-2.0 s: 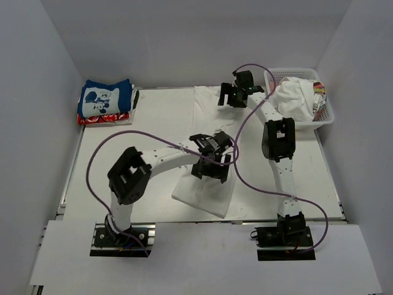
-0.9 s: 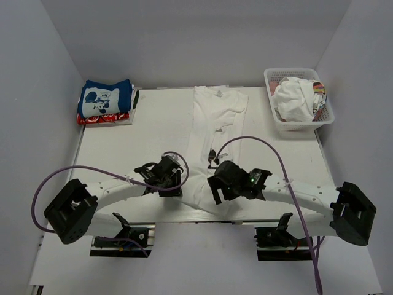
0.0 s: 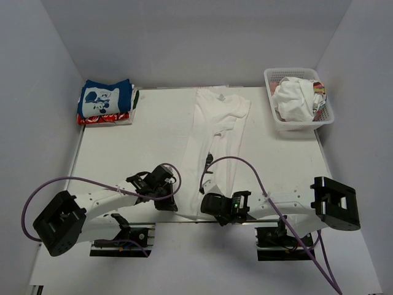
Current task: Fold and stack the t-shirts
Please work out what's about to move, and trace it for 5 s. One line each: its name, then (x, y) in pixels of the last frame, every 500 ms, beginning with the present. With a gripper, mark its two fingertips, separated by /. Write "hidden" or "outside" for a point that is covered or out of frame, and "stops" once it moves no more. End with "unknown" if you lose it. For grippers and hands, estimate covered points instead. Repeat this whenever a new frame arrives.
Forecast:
white t-shirt: (213, 152) (215, 142) (215, 137) (215, 133) (215, 131) (215, 131) (216, 130) (216, 130) (216, 131) (212, 135) (212, 136)
robot's left gripper: (177, 210)/(177, 210) (184, 185)/(184, 185) (195, 145)/(195, 145) (192, 135)/(192, 135) (190, 131)/(198, 129) (174, 125)/(193, 120) (170, 165)/(186, 163) (180, 161)/(186, 160) (184, 164)/(184, 164) (182, 169)/(182, 169) (181, 169)/(181, 169)
robot's right gripper: (220, 216)/(220, 216) (223, 195)/(223, 195) (228, 161)/(229, 161) (230, 147)/(230, 147) (224, 140)/(234, 139) (220, 135)/(238, 135) (223, 171)/(239, 172) (223, 169)/(233, 173) (230, 173)/(230, 173) (225, 170)/(239, 174) (228, 175)/(228, 175)

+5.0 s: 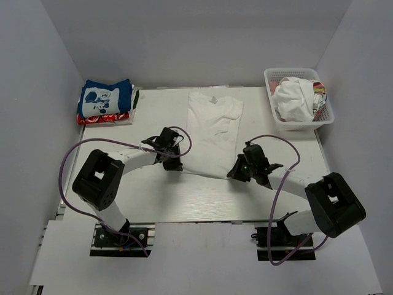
white t-shirt: (212, 136) (208, 141) (208, 136) (208, 136) (207, 133) (207, 133) (207, 133) (204, 133) (165, 122) (130, 97) (119, 89)
robot's left gripper: (182, 169)/(182, 169) (179, 168)/(179, 168) (182, 129)/(182, 129) (183, 114)/(183, 114) (178, 112)/(189, 108) (174, 120)/(190, 118) (182, 127)/(191, 128) (182, 129)/(182, 129) (146, 106)/(146, 106) (120, 76)/(120, 76) (109, 67)/(109, 67)
robot's right gripper: (228, 175)/(228, 175) (228, 174)/(228, 174) (232, 140)/(232, 140) (234, 125)/(234, 125) (229, 114)/(234, 116) (227, 114)/(242, 121) (231, 128)/(246, 133) (238, 132)/(254, 137) (248, 133)/(265, 137) stops

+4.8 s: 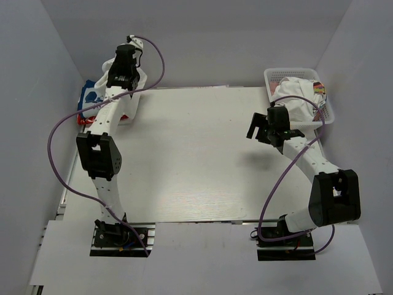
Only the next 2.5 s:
white t-shirt: (123, 88) (112, 90) (109, 93) (107, 96) stops
robot's left gripper: (113, 67)/(113, 67) (94, 67)/(94, 67) (88, 80)/(88, 80) (76, 84)/(95, 85) (85, 81)/(106, 78) (147, 153)/(164, 149)
robot's right gripper: (249, 133)/(266, 138) (250, 134)/(268, 139) (250, 136)/(268, 141) (251, 134)/(269, 139) (250, 135)/(268, 139) (248, 154)/(265, 157)

